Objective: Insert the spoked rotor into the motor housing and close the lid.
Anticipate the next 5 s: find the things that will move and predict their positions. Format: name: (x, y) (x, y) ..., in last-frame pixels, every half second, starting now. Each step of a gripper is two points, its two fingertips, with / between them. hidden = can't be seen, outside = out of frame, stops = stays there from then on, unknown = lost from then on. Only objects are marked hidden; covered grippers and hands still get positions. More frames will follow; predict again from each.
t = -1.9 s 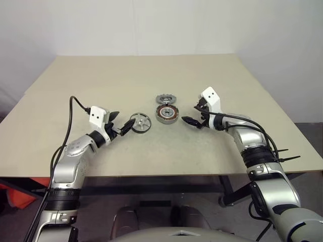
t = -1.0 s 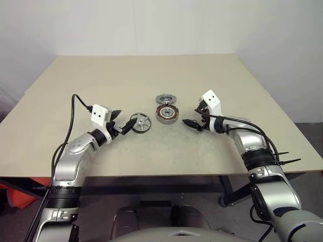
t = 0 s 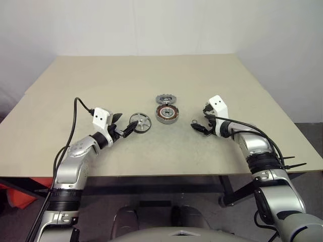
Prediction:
small metal ring: (194, 122) (194, 122) (194, 122) (193, 122) (196, 120) (211, 118) (218, 127) hidden hidden (220, 128) (220, 128)
grey motor lid: (166, 99) (166, 99) (166, 99) (166, 99) (166, 99) (167, 99) (168, 100) (168, 100) (168, 100) (168, 100) (184, 98)
right gripper: (191, 125)/(204, 115) (192, 124)/(201, 118) (191, 123)/(199, 118) (190, 123)/(196, 119) (195, 121)/(197, 119) (209, 119)/(211, 117) (215, 127)/(218, 123) (207, 124)/(219, 114) (188, 121)/(196, 111) (168, 118)/(173, 107) (171, 116)/(174, 107)

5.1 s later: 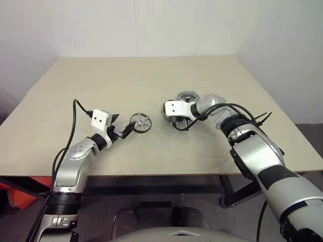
motor housing with copper coils: (173, 111) (174, 112) (180, 112) (181, 122) (183, 126) (184, 128) (186, 128) stops
grey motor lid: (188, 98) (183, 101) (184, 101) (182, 108) (181, 109) (181, 110) (182, 110) stops
left gripper: (119, 114)/(136, 121) (119, 114)/(136, 121) (119, 114)/(136, 121) (121, 115)/(137, 121) (121, 115)/(137, 122) (122, 116)/(138, 123) (124, 117)/(140, 124) (126, 118)/(141, 125) stops
right gripper: (172, 115)/(175, 107) (172, 115)/(176, 107) (180, 116)/(183, 108) (184, 129)/(185, 120) (186, 134)/(186, 124) (189, 125)/(193, 119) (206, 119)/(211, 114) (214, 123)/(222, 117) (221, 128)/(234, 123) (220, 129)/(232, 125) (217, 125)/(228, 120)

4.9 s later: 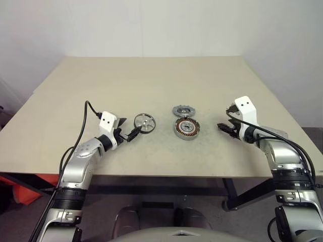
small metal ring: (221, 129) (221, 128) (220, 128) (207, 120) (187, 120) (185, 124) (187, 126) stops
right gripper: (217, 125)/(228, 119) (216, 129)/(226, 124) (218, 130)/(222, 127) (205, 122)/(209, 119) (186, 123)/(189, 119) (184, 126)/(186, 123) (185, 127)/(188, 124) (185, 127)/(188, 125) (183, 130)/(193, 121) (182, 130)/(194, 119) (181, 128)/(194, 117)

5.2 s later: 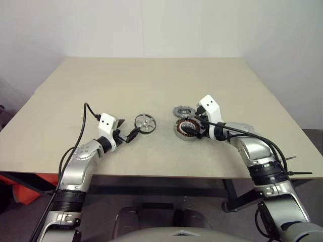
left gripper: (125, 119)/(140, 127) (125, 119)/(140, 127) (125, 120)/(140, 127) (124, 120)/(140, 128) (124, 120)/(140, 128) (124, 120)/(140, 128) (128, 121)/(143, 127) (136, 122)/(148, 124) (142, 124)/(152, 122) (144, 123)/(151, 122) (146, 122)/(149, 122)
right gripper: (182, 128)/(194, 117) (183, 126)/(191, 119) (185, 126)/(189, 122) (185, 126)/(188, 124) (185, 122)/(187, 120) (183, 123)/(186, 121) (184, 121)/(186, 119) (184, 119)/(186, 118) (185, 117)/(187, 116) (193, 120)/(195, 119) (200, 123)/(202, 121)

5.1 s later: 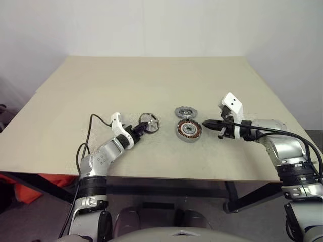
motor housing with copper coils: (189, 131) (190, 131) (192, 132) (194, 132) (196, 133) (198, 133) (199, 134) (199, 134) (197, 133) (195, 133) (194, 133)
grey motor lid: (186, 112) (188, 113) (190, 113) (192, 113) (193, 114) (195, 114) (197, 115) (197, 115) (196, 115) (194, 115) (193, 114)
spoked rotor: (149, 123) (162, 116) (180, 117) (194, 123) (198, 127) (199, 130) (200, 130) (200, 131) (197, 131) (195, 131) (194, 131)
left gripper: (147, 122)/(148, 123) (159, 113)/(161, 115) (175, 114)/(177, 116) (188, 119)/(190, 121) (193, 121)/(194, 124) (195, 122)/(196, 124) (194, 119)/(195, 121) (188, 114)/(189, 115) (169, 112)/(172, 113) (155, 117)/(159, 119) (159, 124)/(166, 128)
right gripper: (202, 124)/(203, 122) (205, 127)/(206, 126) (212, 132)/(214, 131) (218, 135)/(219, 133) (219, 134)/(220, 132) (219, 133)/(220, 131) (218, 131)/(220, 129) (215, 127)/(216, 126) (205, 127)/(207, 125) (197, 127)/(199, 126) (195, 126)/(197, 124)

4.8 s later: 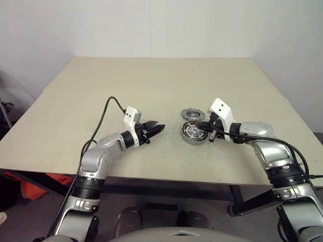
motor housing with copper coils: (195, 133) (194, 133) (191, 132) (191, 131) (189, 129) (187, 127) (184, 124) (178, 125) (171, 126) (169, 127) (168, 128)
grey motor lid: (193, 114) (192, 114) (189, 113) (189, 113) (188, 112) (188, 111) (188, 109) hidden hidden hidden hidden
spoked rotor: (195, 131) (194, 131) (191, 130) (191, 129) (189, 127) (187, 125) (185, 122) (178, 123) (171, 123) (169, 125) (168, 125)
left gripper: (158, 122)/(166, 125) (160, 128)/(168, 133) (161, 126)/(168, 131) (160, 124)/(168, 129) (160, 124)/(167, 129) (159, 123)/(167, 128) (158, 123)/(166, 128) (151, 123)/(159, 127) (144, 122)/(152, 126) stops
right gripper: (196, 126)/(197, 124) (194, 127)/(196, 125) (206, 128)/(207, 126) (206, 127)/(204, 124) (202, 130)/(199, 124) (198, 133)/(194, 124) (192, 133)/(188, 123) (182, 133)/(180, 123) (171, 132)/(172, 124) (174, 130)/(174, 121) (183, 126)/(180, 117)

